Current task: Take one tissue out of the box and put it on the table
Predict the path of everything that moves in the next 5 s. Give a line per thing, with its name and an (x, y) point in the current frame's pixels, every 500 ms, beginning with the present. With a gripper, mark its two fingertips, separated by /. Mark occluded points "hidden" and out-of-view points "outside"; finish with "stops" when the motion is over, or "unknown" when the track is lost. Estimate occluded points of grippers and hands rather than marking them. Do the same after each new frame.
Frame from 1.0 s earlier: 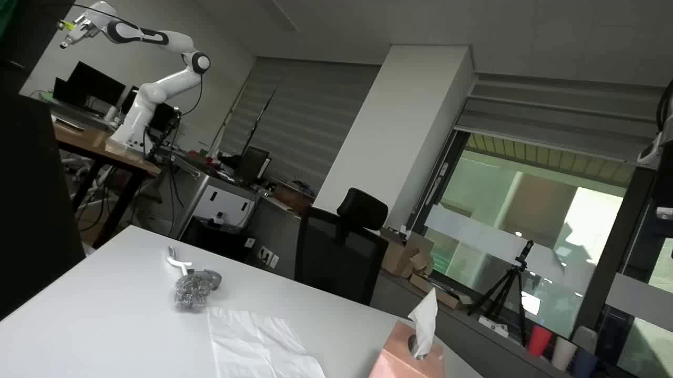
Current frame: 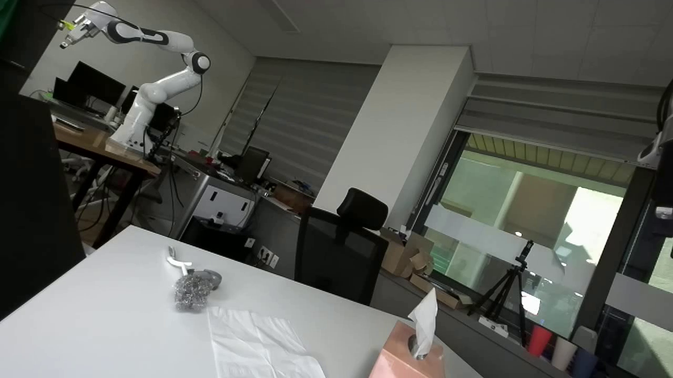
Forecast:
gripper: outside/(662, 236) (605, 245)/(578, 227) (524, 238)/(493, 224) (481, 257)/(449, 248) (479, 261)/(447, 252) (480, 262)/(447, 253) (480, 256)/(444, 243) (469, 266)/(431, 252) (464, 281)/(425, 264) (463, 295)/(423, 277) (462, 312)/(420, 294)

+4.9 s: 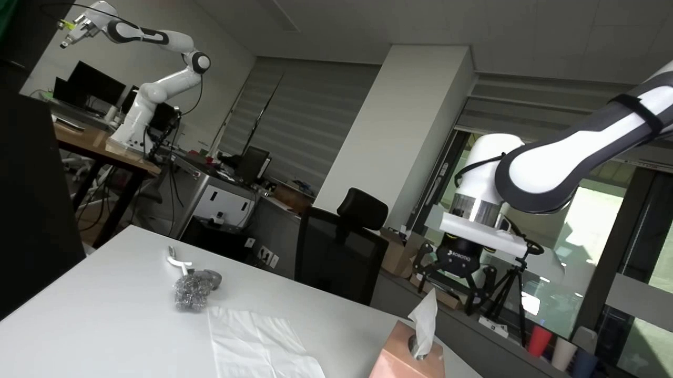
white tissue: (424, 321) (424, 321) (419, 322) (412, 320) (408, 310) (416, 292) (436, 295) (462, 306) (487, 318) (498, 345) (506, 356)
gripper: (463, 310)/(421, 292) (446, 321)/(409, 305) (418, 324)/(403, 317) (405, 318)/(405, 318) (405, 307)/(405, 307) (417, 264)/(417, 263) (450, 238)/(450, 238) (485, 253)/(484, 253) (500, 288)/(499, 288) (503, 326)/(503, 326) (513, 341)/(513, 341)

